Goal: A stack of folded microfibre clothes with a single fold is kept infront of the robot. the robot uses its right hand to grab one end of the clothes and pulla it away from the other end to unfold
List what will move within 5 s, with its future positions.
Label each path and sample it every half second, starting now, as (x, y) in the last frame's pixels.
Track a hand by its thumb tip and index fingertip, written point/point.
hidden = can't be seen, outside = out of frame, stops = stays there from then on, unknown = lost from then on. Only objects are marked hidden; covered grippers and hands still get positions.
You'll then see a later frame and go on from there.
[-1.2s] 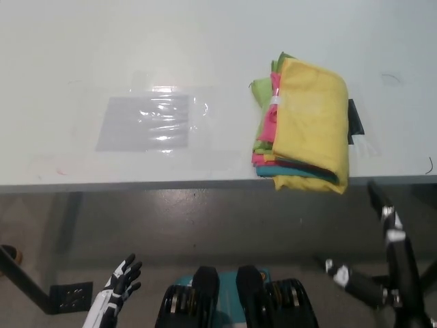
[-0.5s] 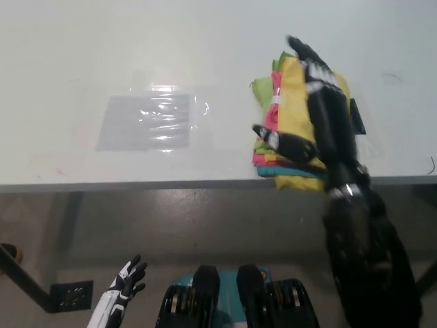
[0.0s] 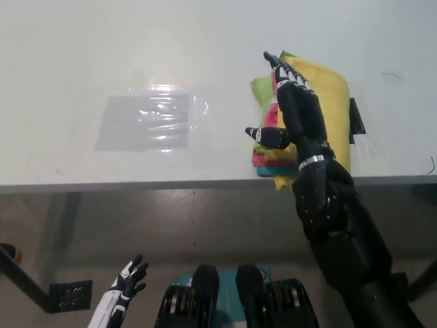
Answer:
stack of colourful microfibre cloths: (303, 124) (305, 123) (309, 125) (317, 129) (324, 131) (341, 135) (348, 139) stops
left robot hand: (145, 285)/(141, 256) (144, 283)/(141, 256) (144, 278)/(142, 251) (145, 271)/(144, 244) (147, 269)/(145, 242) (146, 271)/(145, 244) (149, 278)/(143, 248) (146, 277)/(144, 249) (146, 279)/(145, 251) stops
right robot hand: (247, 130)/(265, 53) (263, 136)/(287, 67) (288, 127)/(311, 81) (328, 115)/(331, 100) (360, 109)/(358, 97) (414, 137)/(421, 125) (428, 126)/(436, 122) (421, 120)/(436, 113) (324, 248)/(380, 182) (303, 300)/(346, 237) (305, 303)/(346, 246)

